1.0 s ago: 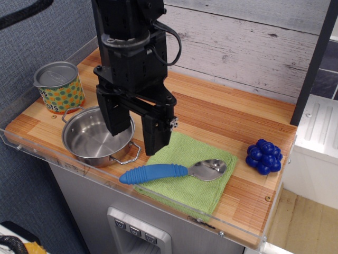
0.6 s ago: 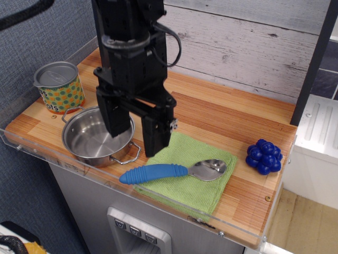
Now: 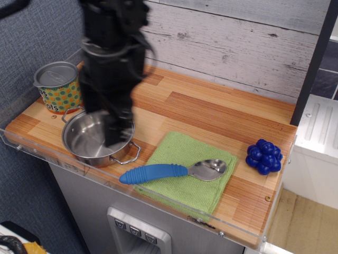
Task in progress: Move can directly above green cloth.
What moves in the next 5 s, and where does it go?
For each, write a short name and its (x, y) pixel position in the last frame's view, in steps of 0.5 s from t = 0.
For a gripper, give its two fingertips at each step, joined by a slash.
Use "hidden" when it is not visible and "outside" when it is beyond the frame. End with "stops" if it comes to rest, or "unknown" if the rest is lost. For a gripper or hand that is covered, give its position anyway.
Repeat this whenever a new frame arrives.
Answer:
peas and carrots can: (60, 88) (60, 88) (60, 88) (60, 88) (60, 88) (74, 84) (88, 83) (107, 81) (124, 83) (150, 87) (180, 95)
black robot gripper: (94, 112)/(115, 144) (60, 97)/(70, 126) (25, 82)/(26, 108) (17, 74)/(12, 99) (26, 71)/(22, 96) (50, 69)/(43, 94) (66, 64)/(58, 88) (86, 60)/(77, 83) (106, 61)/(96, 85) (131, 68)/(120, 92) (159, 76)/(149, 101)

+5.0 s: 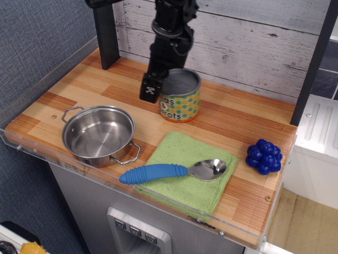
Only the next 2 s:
peas and carrots can: (180, 95) (204, 102) (219, 106) stops
black robot gripper: (159, 76)/(149, 101) (182, 86)/(173, 111) (189, 89)/(184, 114) (149, 78)/(156, 100) (92, 59)/(114, 78)

